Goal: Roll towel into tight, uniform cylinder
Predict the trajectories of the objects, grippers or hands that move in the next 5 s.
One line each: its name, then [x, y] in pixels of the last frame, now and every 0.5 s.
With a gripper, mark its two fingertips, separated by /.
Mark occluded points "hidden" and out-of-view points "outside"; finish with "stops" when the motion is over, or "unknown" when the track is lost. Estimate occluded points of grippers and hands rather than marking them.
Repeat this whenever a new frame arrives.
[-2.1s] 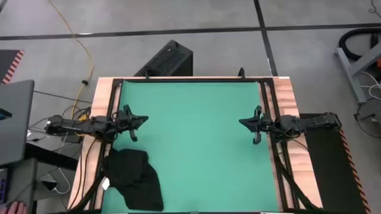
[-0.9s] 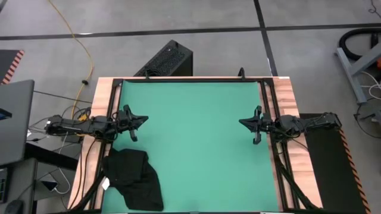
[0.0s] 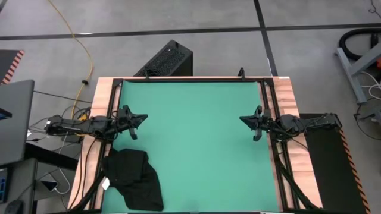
black towel: [133, 179] [133, 179] [133, 179] [133, 179] [133, 179] [133, 179] [133, 179] [133, 179] [133, 179] [150, 167] [167, 154]
robot's left gripper: [148, 116]/[148, 116] [147, 115]/[147, 115] [140, 117]/[139, 119] [150, 149]/[149, 153] [146, 135]/[145, 140] [143, 129]/[142, 134] [143, 126]/[143, 131] [143, 125]/[143, 131] [143, 122]/[143, 127] stops
robot's right gripper: [239, 118]/[239, 117] [239, 117]/[239, 116] [245, 115]/[245, 110] [223, 127]/[223, 117] [181, 154]/[180, 144] [156, 170]/[153, 161] [145, 179]/[140, 170] [139, 185]/[134, 177] [140, 178]/[135, 171] [137, 166]/[137, 166] [152, 147]/[152, 147]

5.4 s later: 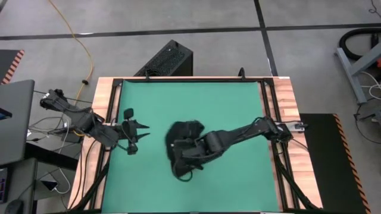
black towel: [181, 144] [189, 154] [189, 153] [188, 152] [187, 151] [186, 150] [183, 146] [176, 138] [171, 134] stops
robot's left gripper: [151, 128]/[152, 133] [166, 143]/[165, 149] [171, 141]/[172, 148] [175, 141]/[176, 147] [176, 136]/[177, 139] [175, 133]/[175, 133] [165, 121]/[165, 121] [152, 105]/[152, 105] [146, 99]/[146, 99] stops
robot's right gripper: [182, 139]/[182, 139] [185, 142]/[185, 142] [181, 134]/[181, 134] [180, 136]/[180, 135] [180, 138]/[180, 137] [182, 143]/[182, 140] [194, 145]/[195, 138] [186, 157]/[187, 149] [186, 143]/[187, 136] [191, 110]/[194, 104] [166, 158]/[164, 151]

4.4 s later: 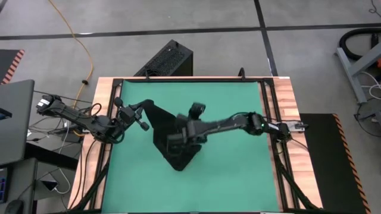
black towel: [173, 136] [172, 136] [172, 136] [172, 136] [172, 136] [172, 136] [172, 136] [172, 136] [173, 136] [178, 138] [183, 125]
robot's left gripper: [145, 100]/[145, 100] [145, 100]/[145, 100] [145, 101]/[145, 101] [145, 101]/[145, 101] [145, 101]/[145, 101] [146, 102]/[146, 102] [146, 102]/[146, 102] [146, 102]/[146, 102] [147, 103]/[147, 103] [158, 119]/[158, 119] [150, 96]/[150, 96]
robot's right gripper: [191, 111]/[194, 105] [167, 157]/[166, 149] [164, 159]/[162, 152] [167, 157]/[165, 151] [166, 154]/[164, 148] [167, 154]/[165, 148] [168, 151]/[167, 146] [166, 149]/[166, 148] [172, 144]/[172, 143] [199, 117]/[199, 117] [205, 88]/[205, 88]

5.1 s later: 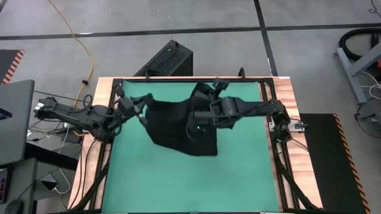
robot's left gripper: [149, 94]/[149, 94] [145, 89]/[145, 89] [151, 89]/[151, 89] [157, 91]/[157, 91] [157, 104]/[157, 104] [155, 110]/[155, 110] [155, 115]/[155, 115] [153, 118]/[153, 118] [152, 120]/[152, 120] [153, 123]/[153, 123] [153, 128]/[153, 128]
robot's right gripper: [207, 84]/[207, 84] [208, 79]/[208, 79] [213, 79]/[213, 79] [215, 86]/[215, 86] [211, 102]/[211, 102] [213, 107]/[213, 107] [220, 115]/[220, 115] [216, 121]/[216, 120] [216, 122]/[216, 122] [217, 121]/[217, 121] [220, 123]/[220, 123]

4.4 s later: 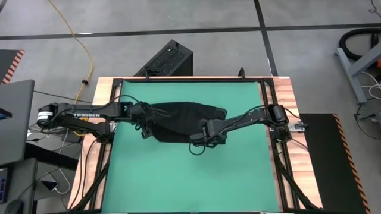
robot's left gripper: [153, 122]/[153, 122] [153, 128]/[153, 128] [151, 127]/[151, 127] [150, 127]/[150, 127] [152, 130]/[152, 130] [152, 133]/[152, 137] [159, 132]/[159, 138] [162, 126]/[162, 133] [164, 117]/[164, 124] [162, 114]/[163, 120] [161, 109]/[163, 115]
robot's right gripper: [217, 121]/[217, 121] [219, 123]/[219, 123] [219, 125]/[219, 125] [219, 127]/[219, 126] [219, 129]/[219, 127] [217, 126]/[218, 124] [214, 116]/[214, 113] [219, 114]/[219, 111] [218, 109]/[218, 106] stops

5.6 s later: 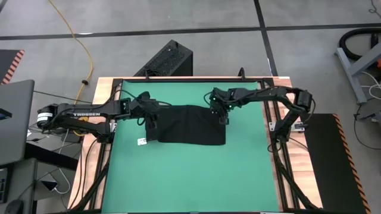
robot's left gripper: [160, 107]/[162, 113] [160, 107]/[162, 113] [160, 107]/[162, 113] [160, 107]/[162, 113] [160, 107]/[162, 113] [160, 107]/[162, 113] [160, 107]/[162, 113] [160, 107]/[162, 113] [160, 107]/[162, 113] [163, 109]/[165, 115] [163, 98]/[165, 103]
robot's right gripper: [217, 114]/[217, 108] [219, 115]/[219, 110] [217, 110]/[217, 109] [215, 115]/[215, 109] [216, 115]/[216, 109] [218, 114]/[218, 109] [218, 114]/[218, 111] [218, 112]/[218, 112] [218, 104]/[218, 104] [223, 100]/[223, 100] [222, 101]/[222, 98]

